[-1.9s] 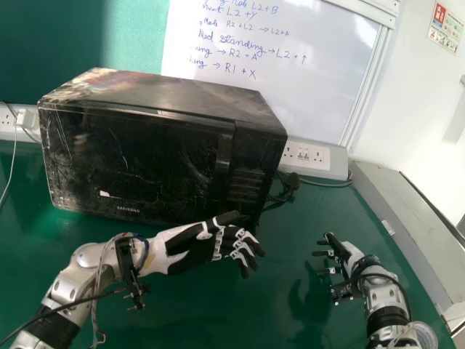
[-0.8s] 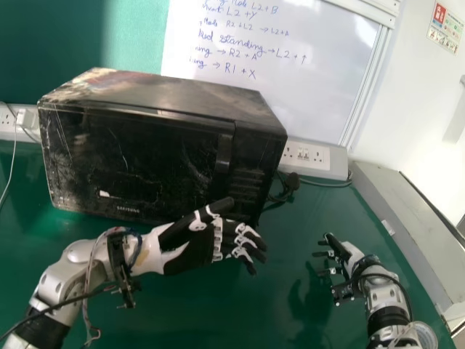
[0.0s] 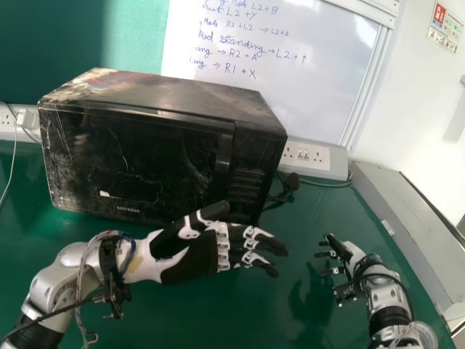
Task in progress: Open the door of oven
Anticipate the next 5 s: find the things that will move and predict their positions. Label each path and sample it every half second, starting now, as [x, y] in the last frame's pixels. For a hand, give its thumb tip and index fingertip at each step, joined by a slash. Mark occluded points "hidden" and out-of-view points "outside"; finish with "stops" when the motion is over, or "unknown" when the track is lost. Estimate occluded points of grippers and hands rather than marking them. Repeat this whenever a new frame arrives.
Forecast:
left robot hand: [228, 206]/[287, 249] [220, 197]/[293, 233] [209, 189]/[283, 219] [198, 179]/[268, 203] [188, 168]/[248, 191] [178, 156]/[223, 174] [171, 149]/[204, 163] [169, 145]/[193, 157] [177, 154]/[198, 163] [186, 163]/[202, 169] [196, 168]/[209, 174]

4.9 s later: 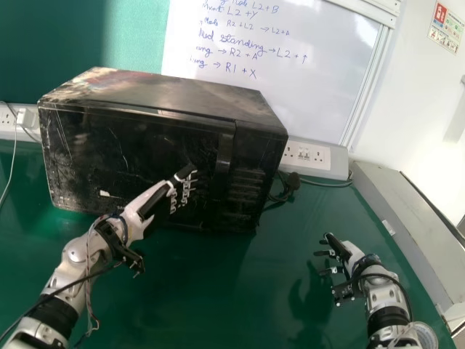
black microwave oven door: [136, 165] [136, 165] [136, 165] [136, 165] [137, 166] [140, 168] [141, 170] [141, 171] [143, 172] stops
left robot hand: [194, 166]/[208, 172] [203, 177]/[214, 182] [210, 180]/[218, 189] [216, 183]/[221, 195] [218, 184]/[225, 198] [221, 182]/[232, 202] [223, 185]/[238, 213] [225, 189]/[242, 223] [226, 190]/[240, 229] [227, 190]/[239, 231] [227, 191]/[235, 234]

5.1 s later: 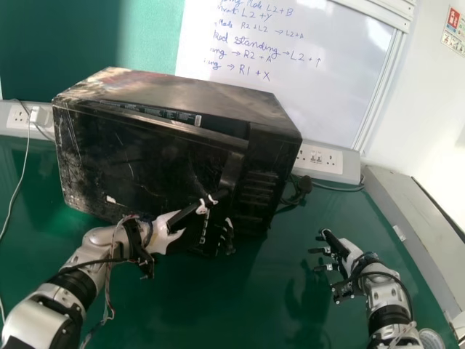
black microwave oven door: [145, 173] [148, 173] [150, 175] [147, 177] [145, 179] [140, 180] [137, 183] [135, 185] [132, 187] [126, 190] [117, 193]
left robot hand: [227, 191]/[234, 235] [229, 193]/[234, 238] [226, 197]/[232, 242] [215, 203]/[226, 249] [210, 204]/[222, 251] [201, 203]/[217, 253] [190, 209]/[207, 260] [181, 212]/[200, 265] [172, 215]/[193, 269] [159, 219]/[183, 273] [144, 222]/[170, 277]

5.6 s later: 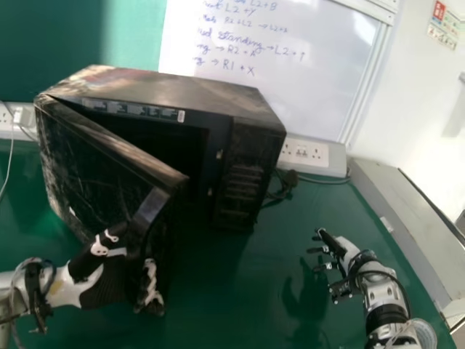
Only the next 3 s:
black microwave oven door: [106, 196] [95, 193] [84, 190] [73, 188] [49, 189] [46, 207] [31, 214]
left robot hand: [126, 226]/[154, 281] [99, 215]/[131, 272] [72, 205]/[108, 263] [45, 194]/[84, 254] [3, 179]/[36, 234] [4, 222]/[33, 262] outside

